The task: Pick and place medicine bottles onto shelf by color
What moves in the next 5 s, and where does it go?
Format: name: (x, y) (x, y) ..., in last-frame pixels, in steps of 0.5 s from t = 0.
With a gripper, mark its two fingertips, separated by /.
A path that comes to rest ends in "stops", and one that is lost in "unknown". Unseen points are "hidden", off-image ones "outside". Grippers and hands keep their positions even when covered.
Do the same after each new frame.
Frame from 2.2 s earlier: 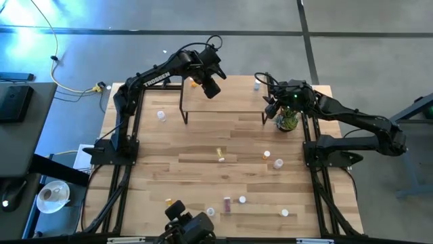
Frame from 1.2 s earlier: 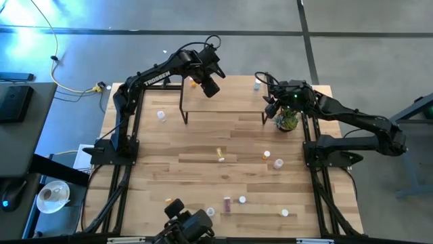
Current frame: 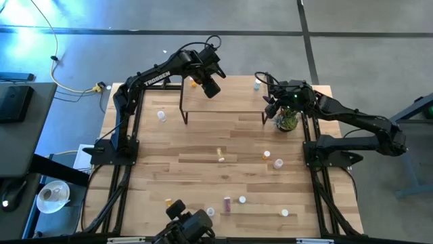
robot's left gripper: (207, 82)/(210, 85) (206, 80)/(210, 85) (207, 80)/(211, 85) (209, 74)/(213, 79) (206, 74)/(210, 80) (203, 103)/(205, 110) (201, 123)/(203, 130) (207, 147)/(206, 154) (208, 156)/(207, 164) stops
robot's right gripper: (263, 96)/(267, 92) (263, 96)/(267, 92) (263, 96)/(267, 92) (263, 96)/(267, 92) (264, 103)/(268, 98) (270, 117)/(273, 111) (270, 132)/(272, 127) (270, 150)/(273, 144) (283, 154)/(288, 150) (277, 161)/(284, 154) (276, 165)/(283, 158)

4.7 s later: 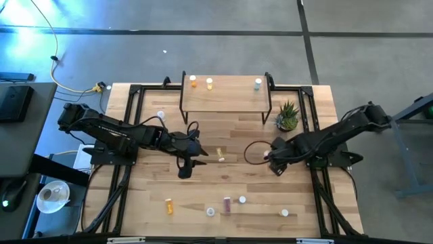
white medicine bottle: hidden hidden hidden hidden (256, 148) (250, 119) (244, 94) hidden hidden hidden hidden
robot's left gripper: (208, 156)/(207, 164) (208, 156)/(207, 164) (208, 156)/(207, 164) (208, 156)/(207, 164) (204, 147)/(203, 155) (197, 127)/(198, 134) (190, 119)/(192, 125) stops
robot's right gripper: (278, 163)/(284, 157) (275, 165)/(282, 158) (277, 166)/(281, 162) (277, 172)/(281, 169) (263, 156)/(266, 152) (252, 118)/(256, 114) (245, 92)/(248, 88) (238, 89)/(240, 85) (233, 89)/(235, 84) stops

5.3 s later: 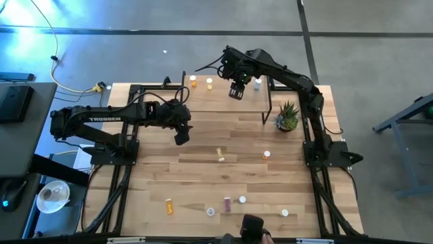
robot's left gripper: (190, 120)/(192, 127) (190, 120)/(192, 127) (189, 121)/(191, 128) (180, 125)/(183, 132) (174, 143)/(177, 150) (172, 150)/(175, 157) (159, 130)/(164, 136) (153, 117)/(160, 121) (157, 115)/(164, 117) (158, 118)/(165, 120) (160, 119)/(167, 121)
robot's right gripper: (235, 87)/(238, 80) (237, 86)/(240, 79) (240, 96)/(242, 89) (252, 107)/(253, 99) (256, 120)/(259, 113) (258, 132)/(262, 126) (258, 138)/(262, 131) stops

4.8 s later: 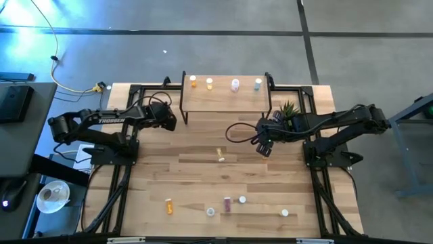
white medicine bottle: hidden hidden hidden hidden hidden hidden hidden hidden (170, 107) (180, 120) (192, 135)
robot's left gripper: (158, 119)/(165, 121) (158, 117)/(165, 119) (159, 115)/(166, 117) (158, 113)/(165, 114) (158, 114)/(164, 116) (159, 114)/(164, 116) (160, 111)/(165, 113) (158, 97)/(163, 99) (172, 105)/(176, 109) (184, 125)/(186, 131) (199, 141)/(201, 147)
robot's right gripper: (258, 137)/(262, 130) (258, 137)/(262, 130) (257, 137)/(261, 130) (257, 137)/(261, 130) (257, 137)/(261, 130) (257, 137)/(261, 130) (257, 136)/(261, 130) (250, 135)/(252, 127) (243, 132)/(245, 124) (240, 134)/(242, 126) (230, 139)/(232, 129)

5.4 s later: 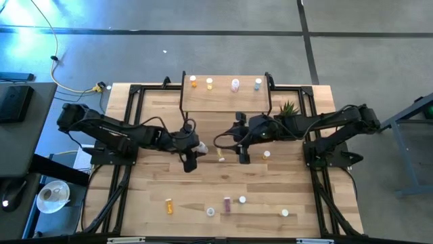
white medicine bottle: (202, 148) (204, 149) (205, 149) (206, 148) (206, 147) (208, 145) (229, 127) (239, 111) (239, 106) (235, 100) (235, 97)
robot's right gripper: (222, 147)/(221, 135) (209, 153)/(208, 142) (203, 154)/(202, 144) (203, 153)/(202, 144) (203, 151)/(203, 145) (205, 147)/(205, 141) (222, 127)/(223, 120) (234, 112)/(237, 106) (235, 106)/(238, 101) (230, 99)/(234, 94) (231, 96)/(235, 92)

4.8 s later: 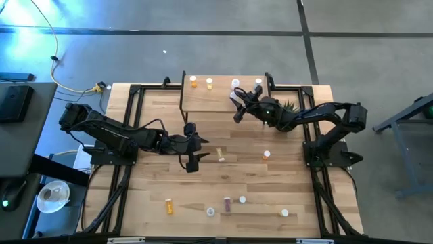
robot's right gripper: (230, 97)/(234, 93) (232, 95)/(236, 91) (231, 96)/(237, 90) (234, 98)/(239, 92) (244, 126)/(248, 118) (255, 150)/(257, 142) (266, 161)/(269, 153) (271, 163)/(274, 155) (270, 160)/(273, 153) (267, 160)/(269, 153) (265, 159)/(268, 152)

